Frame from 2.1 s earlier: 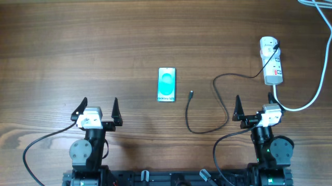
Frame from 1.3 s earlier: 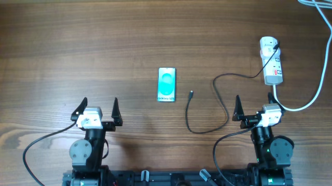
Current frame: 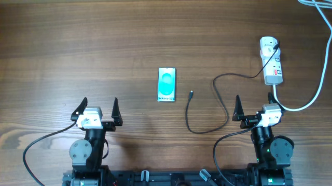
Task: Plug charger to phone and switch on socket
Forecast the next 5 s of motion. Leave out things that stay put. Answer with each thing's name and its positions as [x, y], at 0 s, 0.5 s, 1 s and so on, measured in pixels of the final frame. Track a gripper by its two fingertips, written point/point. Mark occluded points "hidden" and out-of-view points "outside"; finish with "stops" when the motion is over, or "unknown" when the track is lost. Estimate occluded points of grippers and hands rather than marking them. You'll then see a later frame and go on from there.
robot's left gripper: [87, 98]/[115, 99] [88, 98]/[117, 99] [98, 95]/[125, 101] [100, 92]/[128, 101] [92, 90]/[120, 93] [112, 81]/[135, 83] [127, 80]/[153, 79] [117, 79]/[147, 75] [125, 63]/[153, 58] [127, 63]/[155, 58] [135, 65]/[163, 62]

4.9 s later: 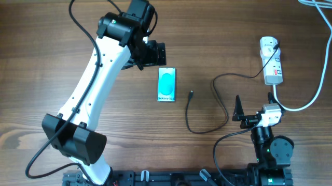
robot's left gripper: [134, 64]/[162, 62] [135, 65]/[163, 62] [138, 66]/[166, 63] [144, 70]/[171, 67] [146, 67]/[173, 64] [147, 71]/[173, 67] [148, 78]/[172, 74] [148, 78]/[172, 74] [149, 77]/[173, 73] stops

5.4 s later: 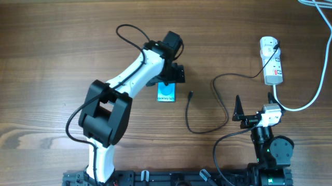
phone with turquoise screen: [167, 85] [167, 85] [167, 85] [166, 85] [166, 85] [165, 86] [167, 87] [165, 93] stops
robot's left gripper: [156, 83]/[179, 81] [154, 80]/[178, 79] [154, 81]/[178, 79] [154, 83]/[176, 81] [155, 84]/[178, 83] [158, 84]/[175, 83] [159, 85]/[177, 84] [156, 92]/[174, 91] [154, 93]/[177, 91] stops

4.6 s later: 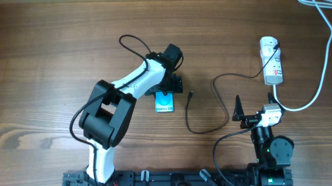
phone with turquoise screen: [164, 95] [164, 95] [164, 95] [164, 98] [176, 95] [192, 85] [185, 75] [171, 71] [169, 70] [167, 69] [166, 69]
robot's left gripper: [154, 93]/[177, 91] [155, 95]/[178, 93] [155, 96]/[175, 94] [154, 99]/[171, 98] [174, 103]/[191, 99] [189, 90]/[197, 76] [184, 82]/[188, 64] [170, 78]/[172, 58] [165, 78]/[167, 56] stops

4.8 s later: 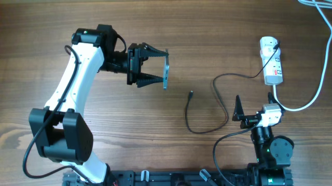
phone with turquoise screen: [166, 69] [166, 69] [166, 69] [166, 69] [166, 69] [166, 69] [166, 69] [166, 69] [166, 68] [163, 71] [160, 74]
robot's left gripper: [165, 77]/[167, 56] [165, 77]/[167, 56] [165, 77]/[167, 56] [165, 77]/[167, 56] [165, 77]/[167, 56] [165, 77]/[167, 56] [165, 77]/[167, 56] [165, 76]/[167, 55] [165, 76]/[167, 56] [163, 78]/[167, 59] [158, 79]/[166, 64]

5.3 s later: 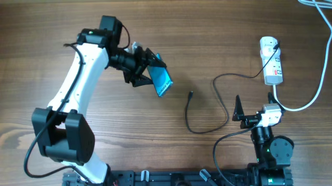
phone with turquoise screen: [159, 75] [159, 80] [162, 83] [167, 86] [173, 88] [182, 84] [188, 80] [188, 71] stops
robot's left gripper: [154, 81]/[165, 67] [150, 82]/[164, 72] [153, 83]/[170, 78] [157, 89]/[174, 87] [166, 94]/[183, 91] [177, 89]/[189, 78] [185, 87]/[194, 73] [185, 80]/[194, 65] stops
robot's right gripper: [238, 96]/[267, 93] [238, 96]/[267, 93] [238, 96]/[267, 93] [238, 96]/[267, 93] [233, 96]/[252, 95] [223, 104]/[228, 102] [212, 90]/[225, 94] [184, 89]/[209, 95] [190, 76]/[206, 82] [190, 74]/[201, 79] [193, 75]/[198, 76]

